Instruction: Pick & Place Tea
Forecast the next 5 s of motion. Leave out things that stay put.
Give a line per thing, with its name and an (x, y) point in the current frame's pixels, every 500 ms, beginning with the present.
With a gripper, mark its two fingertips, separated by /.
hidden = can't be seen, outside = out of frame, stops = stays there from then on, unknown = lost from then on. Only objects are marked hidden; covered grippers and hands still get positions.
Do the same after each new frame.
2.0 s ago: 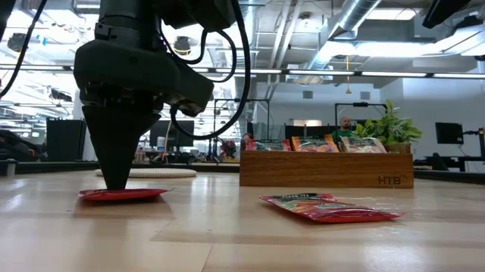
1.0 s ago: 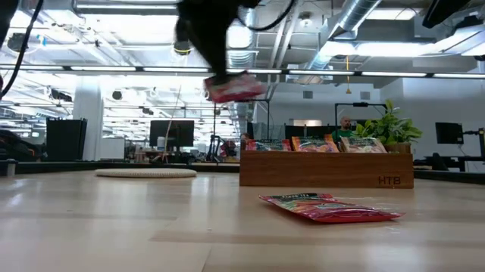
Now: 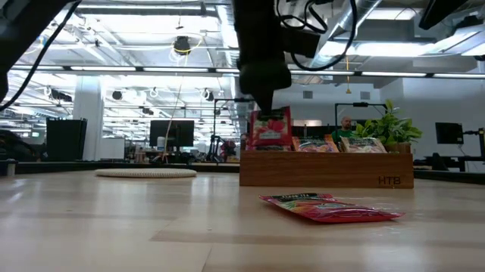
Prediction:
red tea packet: (271, 127) (275, 126) (273, 127) (273, 132) (272, 139) (272, 145) (272, 145) (272, 146) stops
robot's left gripper: (268, 112)/(268, 112) (271, 112)/(271, 112) (269, 113)/(269, 113) (269, 113)/(270, 114) (263, 112)/(265, 118) (272, 99)/(274, 103) (290, 116)/(294, 119) (289, 139)/(292, 142) (292, 142)/(297, 144) (296, 143)/(302, 144) (289, 145)/(295, 146)

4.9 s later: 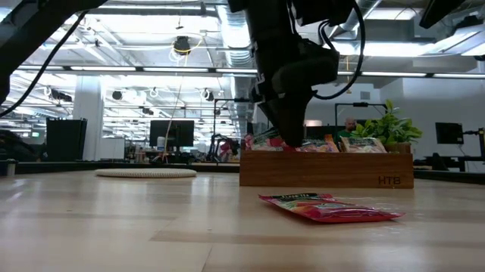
red tea packet: (328, 208) (328, 208) (328, 208) (328, 208) (328, 208) (324, 204) (316, 200) (305, 189) (290, 147) (274, 106) (269, 123)
robot's left gripper: (294, 144)/(300, 145) (285, 145)/(290, 147) (275, 73)/(281, 63) (291, 119)/(300, 110) (304, 167)/(318, 164) (284, 206)/(295, 209) (275, 223)/(281, 227) (258, 193)/(258, 193) (243, 83)/(243, 83) (268, 84)/(268, 84) (265, 102)/(265, 102)
robot's right gripper: (430, 24)/(425, 28) (430, 24)/(426, 28) (430, 24)/(425, 28) (431, 23)/(426, 27) (451, 24)/(446, 28) (468, 13)/(461, 18) (464, 13)/(457, 18) (464, 13)/(457, 18) (460, 11)/(454, 16) stops

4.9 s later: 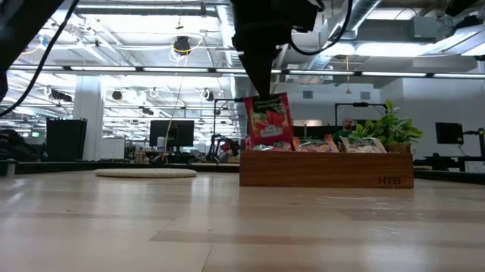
red tea packet: (269, 119) (270, 137) (269, 138) (270, 145) (271, 151) stops
robot's left gripper: (266, 97)/(266, 97) (268, 116)/(268, 116) (267, 118)/(267, 118) (267, 117)/(268, 120) (237, 72)/(241, 75) (202, 10)/(208, 6) (143, 14)/(148, 5) (123, 37)/(128, 27) (122, 64)/(126, 54) (114, 63)/(116, 51) (117, 88)/(118, 77)
robot's right gripper: (458, 10)/(452, 16) (458, 9)/(453, 14) (459, 8)/(453, 14) (459, 7)/(453, 13) (459, 7)/(453, 13) (449, 19)/(444, 22) outside outside outside outside outside/(407, 8)

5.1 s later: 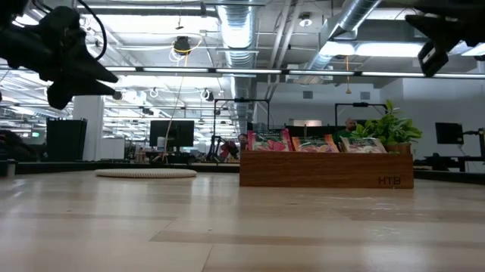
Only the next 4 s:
robot's left gripper: (116, 91)/(118, 80) (112, 99)/(114, 88) (126, 78)/(126, 67) (126, 89)/(125, 77) stops
robot's right gripper: (413, 6)/(406, 16) (428, 3)/(418, 13) (415, 22)/(407, 31) (418, 21)/(409, 30) (418, 27)/(408, 36) stops

